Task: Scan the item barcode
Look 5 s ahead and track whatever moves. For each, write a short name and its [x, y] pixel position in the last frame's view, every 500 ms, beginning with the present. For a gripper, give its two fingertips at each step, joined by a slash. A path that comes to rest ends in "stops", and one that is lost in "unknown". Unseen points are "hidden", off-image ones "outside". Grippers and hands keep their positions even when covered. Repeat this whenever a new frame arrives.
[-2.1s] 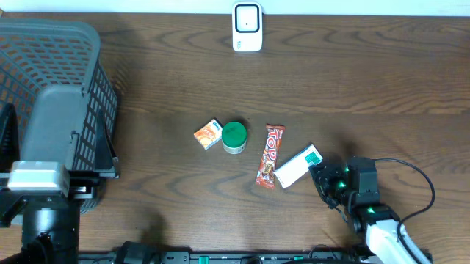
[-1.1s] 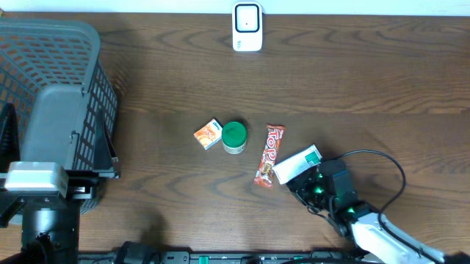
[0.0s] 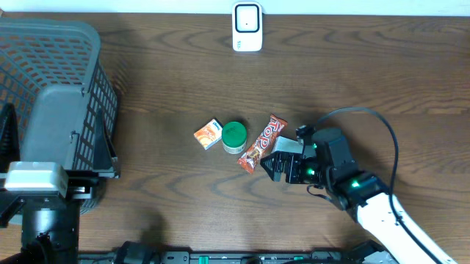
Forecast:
white and green box: [297, 150] [297, 150] [296, 151] [297, 149] [294, 151] [277, 163] [258, 179] [257, 202] [257, 202] [256, 200] [254, 194]
robot's right gripper: [262, 163]/[288, 164] [293, 148]/[325, 129] [295, 167]/[319, 147] [299, 160]/[316, 145] [300, 159]/[307, 152] [282, 166]/[290, 158] [267, 165]/[271, 159] [271, 174]/[290, 158] [265, 198]/[279, 170] [262, 223]/[271, 191] [258, 212]/[268, 183]

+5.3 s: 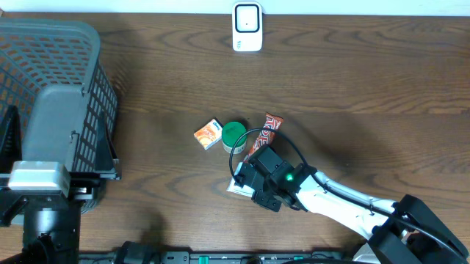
white and green box: [253, 190] [242, 202] [243, 168] [250, 159] [252, 161] [254, 163] [253, 162] [259, 130] [276, 63] [283, 32] [286, 24]
robot's left gripper: [19, 108]/[100, 112] [19, 108]/[100, 112] [19, 108]/[100, 112] [40, 113]/[109, 113] outside/[72, 108] outside/[50, 199] [48, 163]/[107, 153] [78, 162]/[128, 156] [91, 173]/[137, 170] [101, 194]/[143, 195] [101, 194]/[143, 195]
robot's right gripper: [258, 200]/[263, 187] [248, 212]/[251, 204] [242, 178]/[246, 174] [252, 165]/[253, 163] [253, 168]/[255, 166] [255, 171]/[257, 169] [255, 172]/[257, 169] [256, 139]/[259, 135] [281, 58]/[289, 52] [276, 18]/[284, 12] [272, 21]/[277, 14]

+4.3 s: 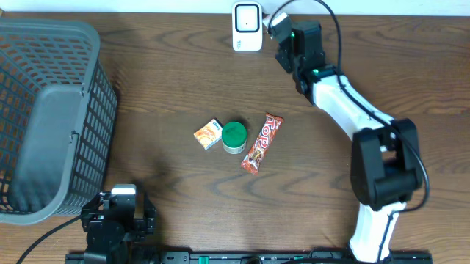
white and green box: [282, 35] [285, 27] [288, 19] [358, 74] [427, 128] [455, 150] stops
robot's right gripper: [285, 39]/[293, 33] [265, 23]/[270, 16] [291, 23]/[296, 15] [410, 82]/[422, 81] [448, 139]/outside [401, 30]/[432, 37] [260, 100]/[288, 110] [258, 115]/[288, 120] [261, 124]/[284, 122] [261, 134]/[277, 125] [263, 133]/[265, 131]

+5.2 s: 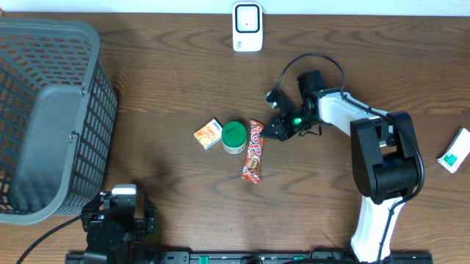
red candy bar: [254, 151] [305, 104] [316, 143] [319, 153] [319, 154] [301, 154] [272, 154] [263, 167] [292, 168] [292, 168] [293, 173]
robot's right gripper: [262, 134]/[262, 134] [317, 109]/[317, 109] [272, 146]/[294, 134] [289, 156]/[326, 154] [284, 174]/[317, 162] [307, 166]/[307, 166] [269, 152]/[269, 152] [274, 159]/[274, 159] [305, 139]/[328, 145] [269, 145]/[269, 145] [273, 160]/[273, 160]

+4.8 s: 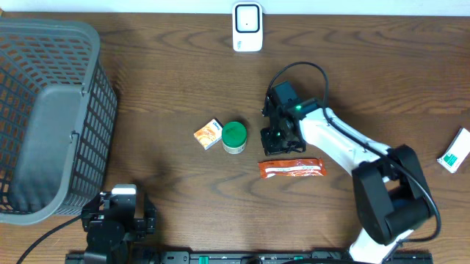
red candy bar: [292, 168] [295, 181] [295, 181] [294, 181] [288, 179] [286, 178] [286, 178] [285, 178] [280, 165] stops
robot's right gripper: [269, 149]/[269, 149] [278, 189]/[278, 189] [301, 183]/[301, 183] [318, 171]/[318, 171] [291, 151]/[292, 151] [292, 157]/[317, 158] [284, 178]/[306, 177] [277, 189]/[294, 190] [280, 177]/[280, 177] stops

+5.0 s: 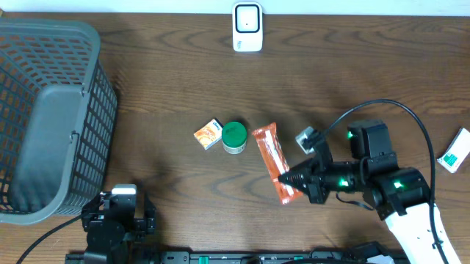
red candy bar: [277, 163] [275, 102] [273, 41] [276, 17] [283, 18] hidden hidden [455, 138] stops
robot's right gripper: [280, 176]/[280, 176] [280, 69]/[280, 69] [275, 17]/[275, 17] [267, 31]/[267, 31] [294, 15]/[294, 15] [460, 89]/[460, 89] [445, 132]/[469, 147] [391, 48]/[426, 70] [226, 115]/[258, 103] [223, 142]/[252, 126] [218, 147]/[245, 130]

